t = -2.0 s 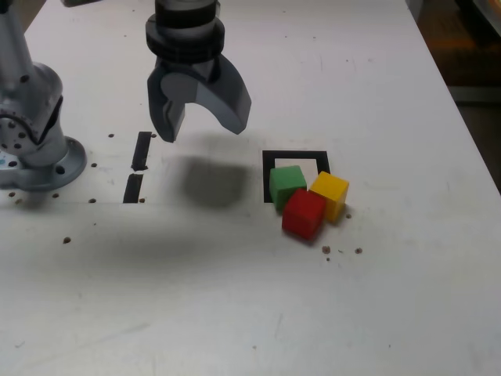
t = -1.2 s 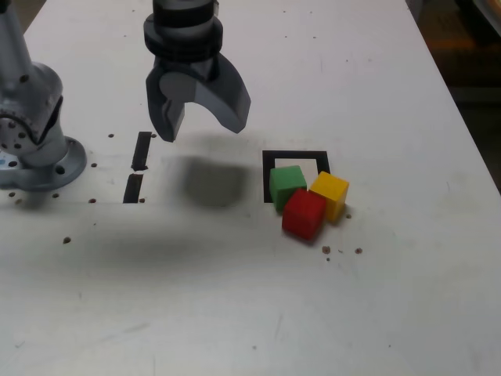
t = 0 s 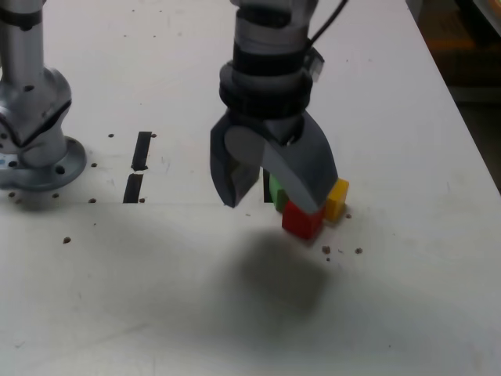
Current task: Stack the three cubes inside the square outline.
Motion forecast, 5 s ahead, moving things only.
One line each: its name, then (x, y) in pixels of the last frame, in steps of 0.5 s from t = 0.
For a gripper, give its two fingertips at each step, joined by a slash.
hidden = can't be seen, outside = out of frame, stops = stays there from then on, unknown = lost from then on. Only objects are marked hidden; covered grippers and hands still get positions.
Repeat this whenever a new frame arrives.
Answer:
red cube: (304, 214) (304, 214) (304, 214) (304, 214) (302, 213) (301, 212) (273, 185) (245, 158) (228, 141) (254, 161) (286, 172)
green cube: (287, 188) (287, 188) hidden hidden hidden hidden hidden hidden (290, 186) (300, 189) (337, 201)
yellow cube: (328, 197) (328, 197) hidden hidden hidden (328, 197) (328, 197) (328, 197) (328, 197) (335, 200) (367, 212)
gripper: (317, 230)/(245, 199) (330, 261)/(259, 226) (336, 264)/(268, 231) (332, 263)/(270, 231) (307, 254)/(276, 239) (291, 247)/(279, 241) (251, 192)/(237, 187) (221, 146)/(209, 142) (213, 169)/(202, 164) (242, 189)/(231, 184) (281, 204)/(270, 199)

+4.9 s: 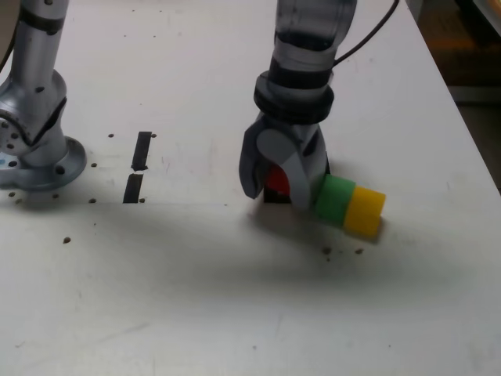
red cube: (284, 173) (294, 165) (293, 163) (293, 161) (294, 162) (294, 164) stops
green cube: (334, 200) (347, 204) stops
yellow cube: (365, 211) (377, 215) stops
gripper: (275, 202)/(263, 197) (285, 197)/(273, 192) (298, 185)/(282, 180) (314, 195)/(277, 184) (331, 205)/(272, 188) (327, 175)/(261, 159) (338, 155)/(265, 139) (349, 181)/(288, 143) (386, 174)/(341, 122) (413, 222)/(376, 158) (447, 241)/(406, 174)

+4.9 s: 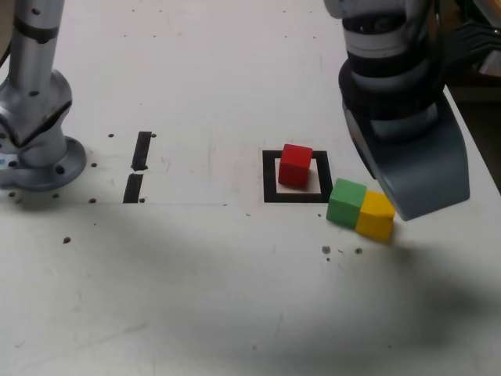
green cube: (347, 204) (347, 204) (347, 204) (347, 204) (345, 204) (336, 207) (326, 209) (319, 210) (312, 211) stops
yellow cube: (377, 215) (377, 215) (377, 215) (377, 215) (377, 216) (378, 222) (380, 227) hidden hidden hidden hidden
gripper: (442, 242)/(402, 174) (454, 226)/(411, 164) (464, 224)/(419, 165) (465, 228)/(420, 169) (459, 241)/(415, 183) (420, 256)/(383, 198) (408, 264)/(372, 206) (405, 284)/(369, 233) (386, 250)/(382, 245) (384, 247)/(383, 246) (385, 245)/(385, 245)

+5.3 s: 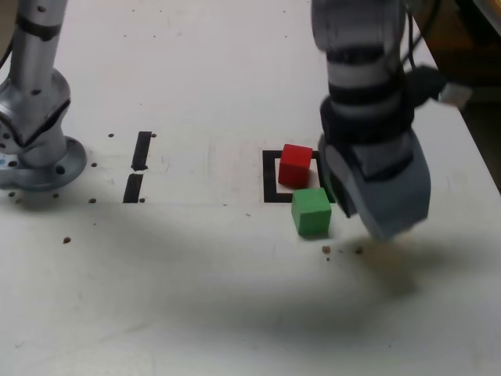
yellow cube: hidden (380, 128) (336, 104) (303, 105) (292, 116) (296, 121) (299, 127) (299, 133) (297, 138) (300, 143) (301, 143)
gripper: (377, 217)/(376, 216) (369, 137)/(369, 137) (326, 108)/(325, 108) (294, 112)/(293, 111) (288, 127)/(286, 127) (306, 148)/(303, 148) (303, 142)/(298, 142) (317, 148)/(291, 146) (334, 155)/(286, 150) (348, 148)/(282, 143) (362, 127)/(285, 126)

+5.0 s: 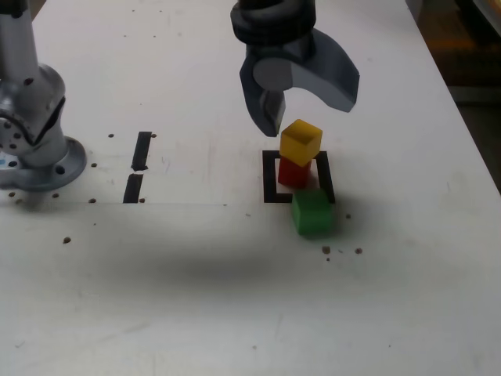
green cube: (312, 211) (312, 211) (312, 211) (312, 211) (312, 211) (312, 211) (312, 211) (310, 204) (304, 169) (298, 133) (295, 103)
gripper: (362, 127)/(285, 126) (335, 121)/(254, 113) (318, 159)/(238, 145) (332, 185)/(252, 172) (346, 212)/(268, 197) (359, 231)/(282, 215) (361, 247)/(287, 231) (325, 238)/(290, 232) (321, 238)/(300, 236) (300, 199)/(277, 195) (306, 123)/(279, 119)

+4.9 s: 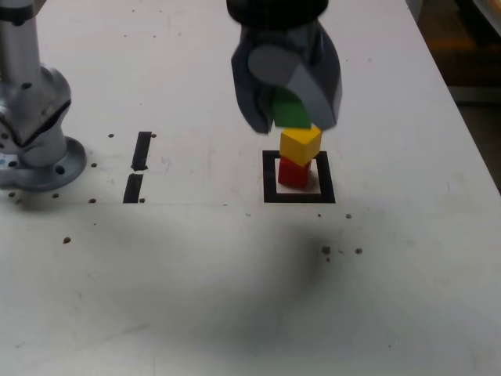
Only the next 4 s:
green cube: (293, 104) (303, 98) (303, 106) (302, 116) (306, 121) stops
gripper: (306, 130)/(280, 127) (314, 119)/(288, 113) (323, 131)/(294, 123) (332, 141)/(294, 131) (347, 149)/(288, 133) (345, 90)/(278, 80) (261, 78)/(195, 70) (228, 113)/(163, 105) (230, 138)/(165, 131)

